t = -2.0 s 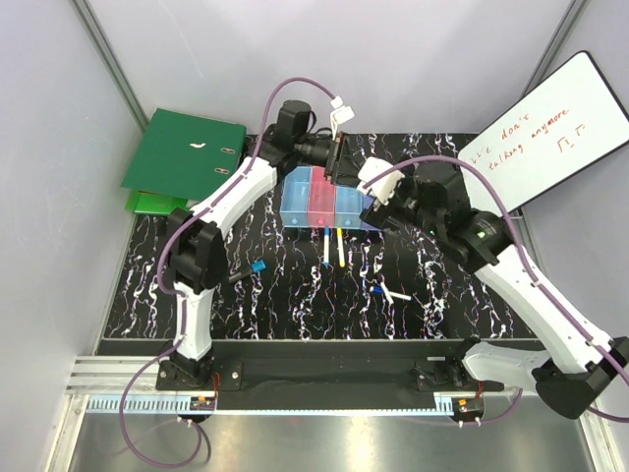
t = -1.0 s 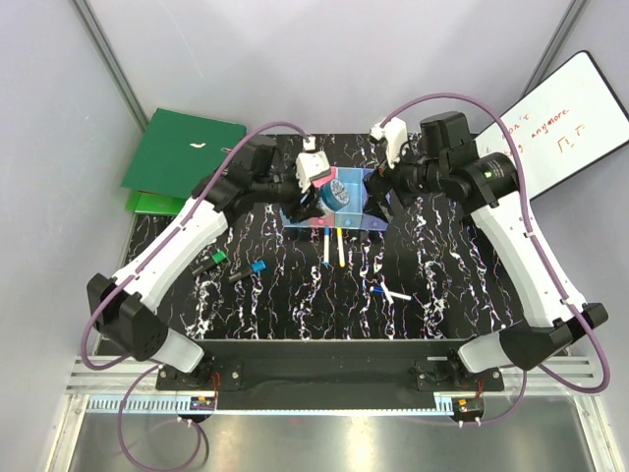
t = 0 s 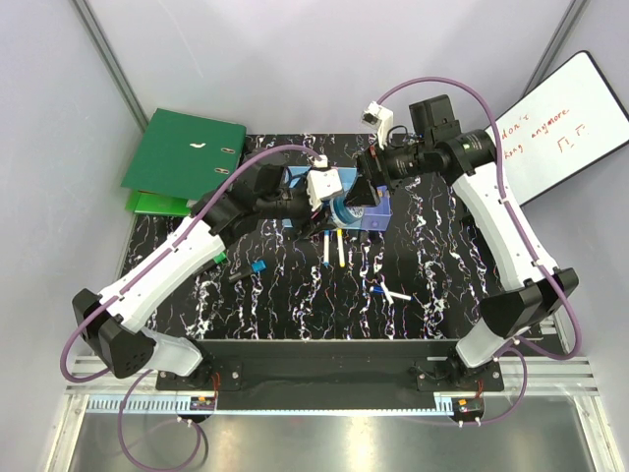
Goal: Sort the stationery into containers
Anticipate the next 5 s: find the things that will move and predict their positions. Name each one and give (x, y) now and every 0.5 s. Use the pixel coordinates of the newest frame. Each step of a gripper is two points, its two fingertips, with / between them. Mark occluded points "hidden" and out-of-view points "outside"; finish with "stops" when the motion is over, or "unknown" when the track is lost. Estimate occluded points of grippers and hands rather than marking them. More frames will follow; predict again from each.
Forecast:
round blue tub with patterned lid: (345, 209) (344, 208) (342, 201) (345, 202) (346, 201) (355, 190) (370, 172) (376, 184) (378, 198) (378, 202) (378, 203)
robot's left gripper: (330, 202)/(336, 224) (328, 199)/(335, 220) (330, 192)/(337, 214) (331, 194)/(338, 215) (330, 186)/(342, 220) (307, 195)/(322, 230) (290, 202)/(308, 237) (287, 200)/(305, 235) stops
robot's right gripper: (345, 203)/(360, 187) (343, 202)/(359, 188) (343, 206)/(359, 193) (346, 203)/(356, 195) (348, 204)/(360, 195) (360, 187)/(377, 175) (368, 171)/(384, 160) (372, 184)/(387, 173) (374, 205)/(389, 194) stops

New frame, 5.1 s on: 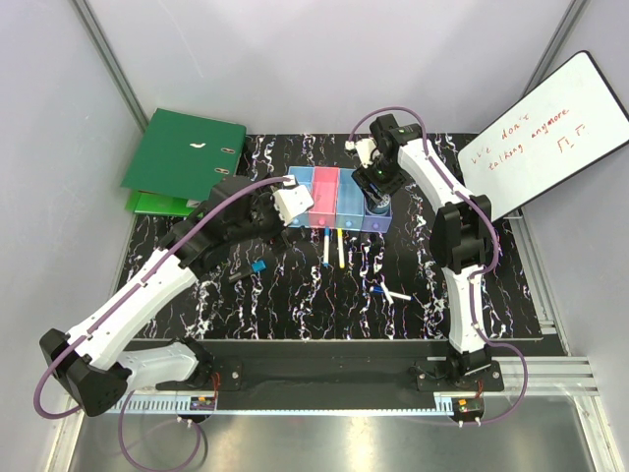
white marker with black cap: (385, 290) (385, 290) (385, 290) (385, 290) (385, 290) (385, 290) (385, 290) (385, 290) (387, 285) (360, 221) (330, 185)
robot's left gripper: (284, 198)/(302, 232) (283, 197)/(301, 231) (281, 196)/(300, 230) (272, 202)/(292, 236) (258, 204)/(279, 236) (255, 196)/(277, 230) (259, 197)/(279, 230) (254, 193)/(276, 226) (250, 189)/(273, 222) (243, 191)/(267, 224) (238, 195)/(263, 227)
robot's right gripper: (372, 209)/(386, 197) (371, 209)/(386, 197) (367, 206)/(384, 192) (385, 218)/(400, 198) (390, 283)/(404, 267) (379, 278)/(392, 268) (375, 279)/(387, 270) (378, 282)/(385, 277) (379, 279)/(379, 279) (351, 198)/(351, 198) (327, 175)/(327, 175)

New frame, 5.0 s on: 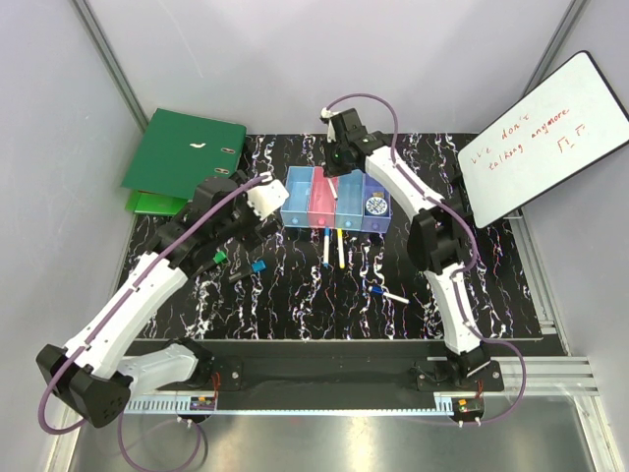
white marker with black cap: (330, 185) (325, 196) (318, 199) stops
white marker with dark blue cap: (389, 294) (389, 294) (389, 294) (389, 294) (389, 294) (389, 294) (389, 294) (383, 286) (357, 249) (324, 193) (320, 193)
robot's right gripper: (328, 175)/(328, 175) (322, 185)/(325, 185) (320, 184)/(327, 182) (358, 221)/(363, 215) (377, 288)/(380, 279) (377, 297)/(380, 287) (374, 298)/(376, 290) (374, 289)/(374, 289) (326, 220)/(326, 220) (316, 172)/(316, 172) (315, 177)/(317, 177)

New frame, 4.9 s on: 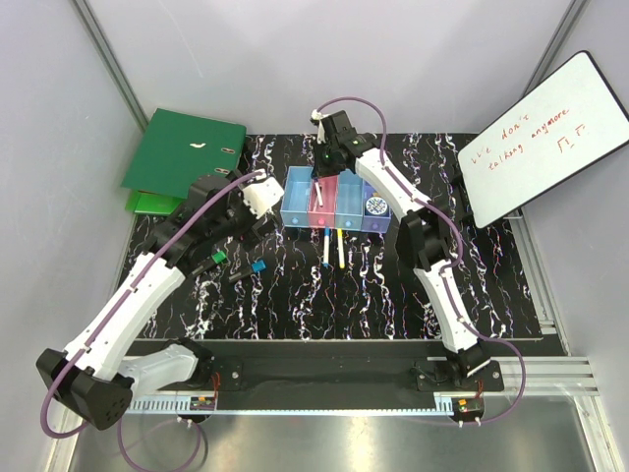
white marker with dark blue cap: (318, 192) (325, 196) (333, 199) stops
black highlighter with blue cap: (247, 271) (247, 271) (247, 271) (247, 271) hidden (247, 271) (247, 271) (248, 271) (258, 240) (281, 188) (296, 179)
robot's left gripper: (239, 196)/(263, 227) (239, 195)/(263, 226) (240, 197)/(264, 228) (242, 226)/(260, 257) (239, 253)/(255, 282) (243, 252)/(260, 278) (238, 261)/(250, 285) (247, 269)/(249, 274) (250, 261)/(253, 266) (280, 169)/(285, 173) (296, 178)/(301, 180)
robot's right gripper: (316, 176)/(316, 176) (321, 183)/(324, 183) (316, 180)/(333, 176) (330, 130)/(350, 116) (364, 140)/(386, 124) (375, 146)/(397, 130) (375, 148)/(396, 132) (376, 147)/(397, 132) (378, 145)/(399, 130) (386, 159)/(407, 145) (391, 163)/(412, 148)

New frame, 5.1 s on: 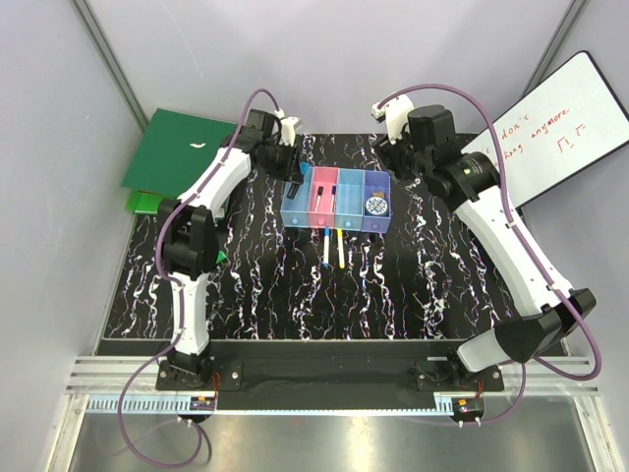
black highlighter with blue cap: (297, 182) (295, 184) (299, 197) stops
black highlighter with green cap: (209, 263) (209, 263) (209, 263) (209, 263) (209, 263) hidden (213, 259) (250, 189) (292, 176) (298, 190) (302, 199)
robot's left gripper: (296, 179)/(301, 181) (294, 181)/(300, 183) (292, 183)/(304, 186) (269, 176)/(284, 191) (221, 259)/(232, 276) (207, 259)/(219, 273) (213, 261)/(214, 262) (243, 195)/(246, 197) (303, 170)/(306, 170) (298, 189)/(301, 190) (295, 193)/(309, 195)
robot's right gripper: (391, 163)/(412, 149) (391, 164)/(412, 149) (391, 163)/(413, 148) (392, 162)/(414, 147) (395, 156)/(419, 141) (400, 156)/(424, 141) (401, 156)/(425, 141) (400, 156)/(424, 141) (398, 157)/(422, 142) stops

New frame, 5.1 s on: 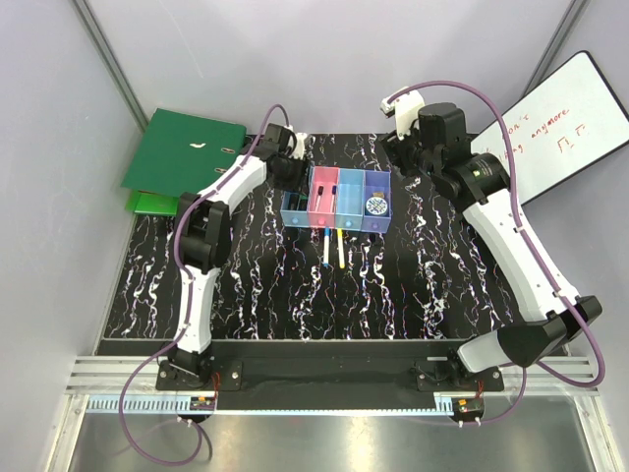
white pen with light blue ends: (326, 247) (326, 247) (326, 247) (326, 247) (326, 247) (327, 247) (327, 249) (337, 233) (341, 197) (346, 187) (348, 191)
robot's left gripper: (296, 191)/(309, 194) (312, 176)/(329, 178) (312, 227)/(338, 227) (316, 246)/(340, 249) (317, 251)/(336, 254) (327, 248)/(327, 248) (328, 249)/(329, 249) (338, 232)/(339, 232) (344, 184)/(345, 184) (345, 184)/(346, 184) (346, 191)/(348, 191)
robot's right gripper: (396, 158)/(419, 144) (400, 156)/(424, 142) (402, 159)/(426, 144) (405, 158)/(429, 144) (409, 155)/(434, 141) (410, 154)/(436, 141) (411, 152)/(438, 139) (412, 152)/(438, 139) (414, 151)/(441, 138) (423, 152)/(450, 140) (425, 151)/(452, 140)

